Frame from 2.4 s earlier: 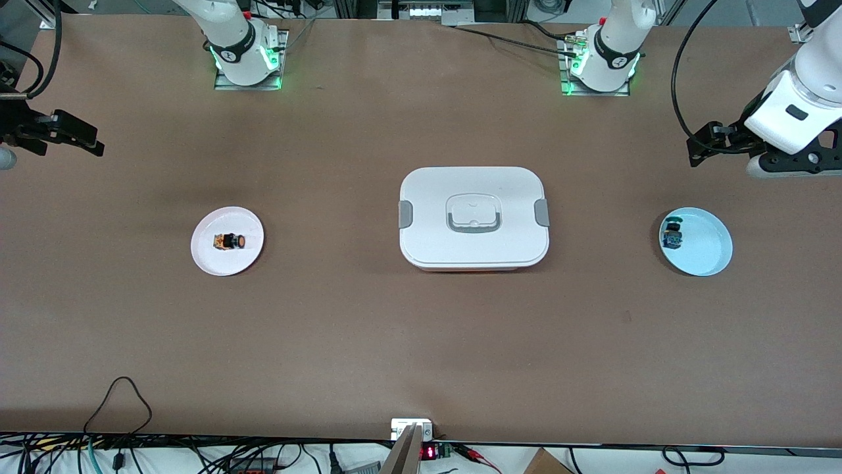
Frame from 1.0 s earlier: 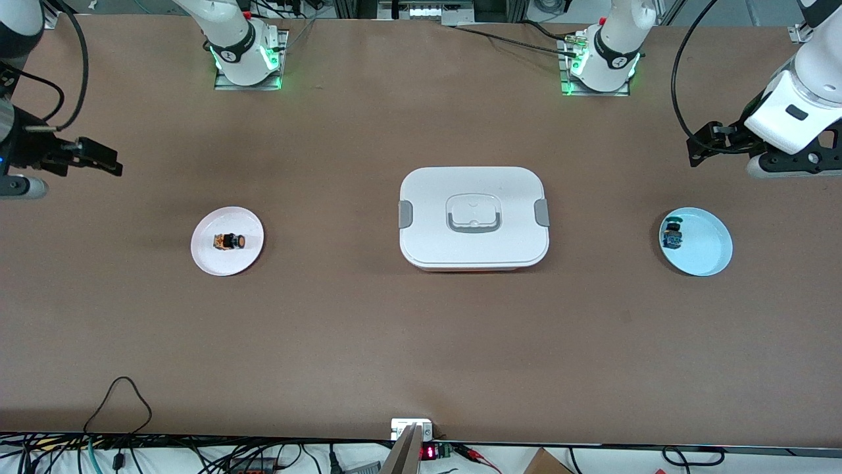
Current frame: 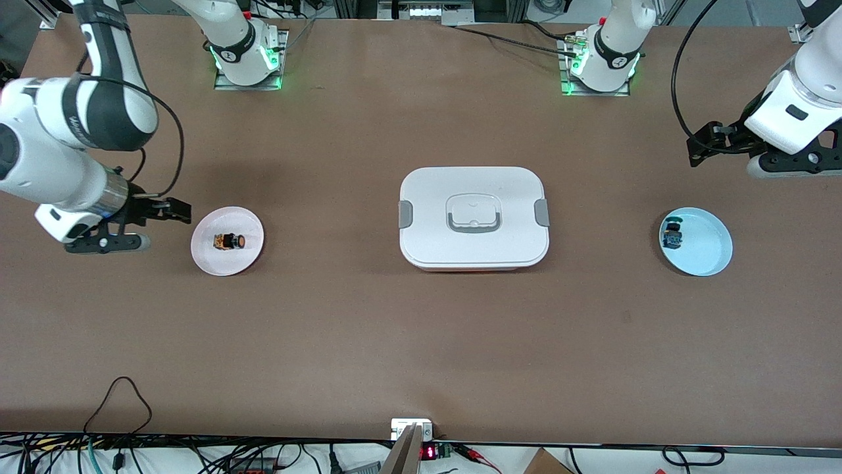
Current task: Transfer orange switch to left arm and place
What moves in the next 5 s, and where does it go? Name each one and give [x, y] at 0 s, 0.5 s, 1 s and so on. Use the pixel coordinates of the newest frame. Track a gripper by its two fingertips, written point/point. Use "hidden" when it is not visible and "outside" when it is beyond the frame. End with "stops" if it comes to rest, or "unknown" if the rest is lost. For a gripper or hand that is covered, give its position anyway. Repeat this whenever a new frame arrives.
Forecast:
orange switch: [229, 241] [229, 241] [229, 241] [229, 241] [229, 241] [229, 241] [229, 241] [223, 239] [227, 238] [250, 239] [297, 224]
robot's right gripper: [145, 223]/[186, 220] [175, 233]/[213, 230] [192, 239]/[227, 238] [205, 243]/[239, 241] [209, 244]/[242, 242] [215, 244]/[243, 242] [216, 245]/[241, 243] [198, 246]/[226, 242] [207, 250]/[238, 240] [241, 251]/[267, 231] [295, 243]/[309, 209]

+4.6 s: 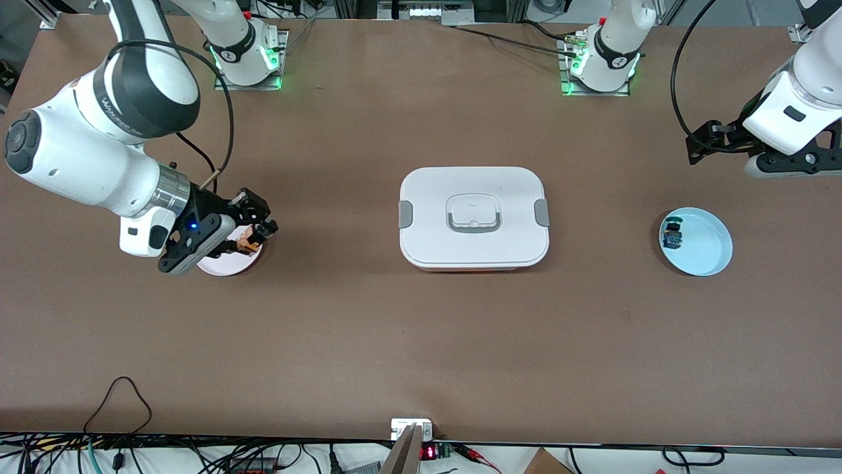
orange switch: [253, 240] [302, 222] [351, 204] [401, 186] [424, 178] [442, 172] [451, 169] stops
robot's left gripper: [692, 160]/[747, 157] [692, 159]/[746, 156] [678, 153]/[730, 153] [639, 125]/[683, 130] [572, 113]/[598, 126] [514, 160]/[527, 170] [461, 180]/[473, 185] [434, 165]/[447, 172] [440, 175]/[447, 180] stops
robot's right gripper: [246, 250]/[271, 229] [302, 240]/[315, 205] [375, 214]/[379, 172] [408, 208]/[410, 165] [434, 196]/[435, 154] [453, 194]/[455, 153] [458, 193]/[461, 151] [459, 192]/[462, 151] [460, 193]/[463, 152] [460, 193]/[464, 151] [453, 202]/[458, 146]

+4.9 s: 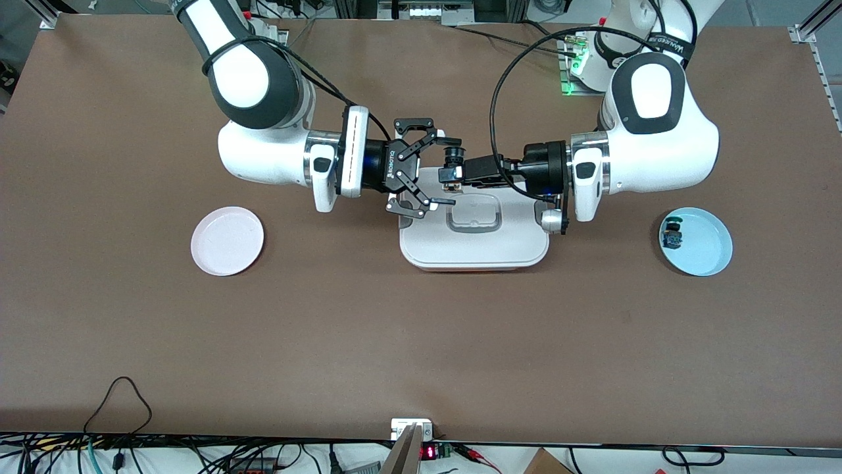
orange switch: [453, 169] [466, 172] [517, 186] hidden hidden hidden hidden hidden hidden hidden [701, 241]
robot's left gripper: [440, 175]/[447, 179] [452, 174]/[457, 179] [505, 182]/[515, 189] [571, 192]/[584, 205] [648, 203]/[656, 221] [701, 213]/[703, 230] [710, 232]/[711, 247] [696, 233]/[697, 248] [697, 230]/[698, 253] [712, 216]/[713, 251] [710, 184]/[722, 222]
robot's right gripper: [454, 200]/[459, 146] [449, 204]/[455, 149] [402, 218]/[408, 163] [329, 227]/[329, 175] [306, 223]/[309, 176] [275, 217]/[293, 188] [224, 208]/[259, 199] [126, 215]/[173, 212] [56, 183]/[109, 184] [58, 179]/[109, 180] [45, 165]/[98, 167]

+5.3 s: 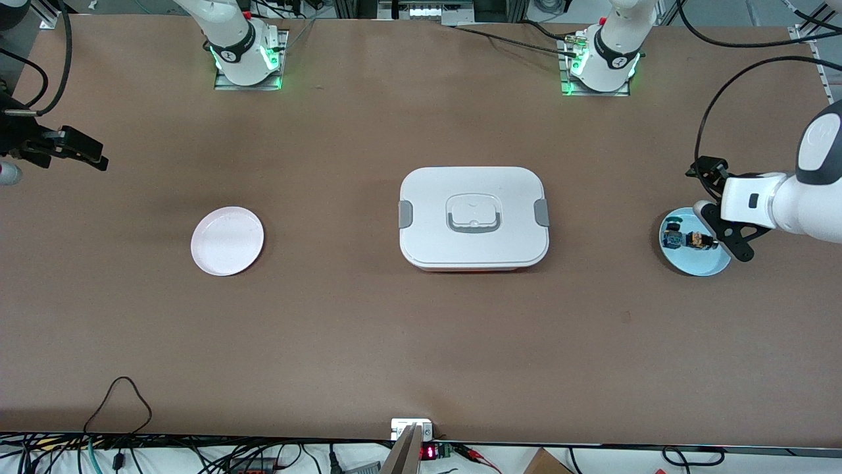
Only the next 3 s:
robot's left gripper: [691, 172]/[717, 204] [682, 158]/[726, 180] [702, 187]/[755, 185] stops
robot's right gripper: [48, 164]/[100, 167] [55, 165]/[106, 168] [57, 150]/[109, 152] stops

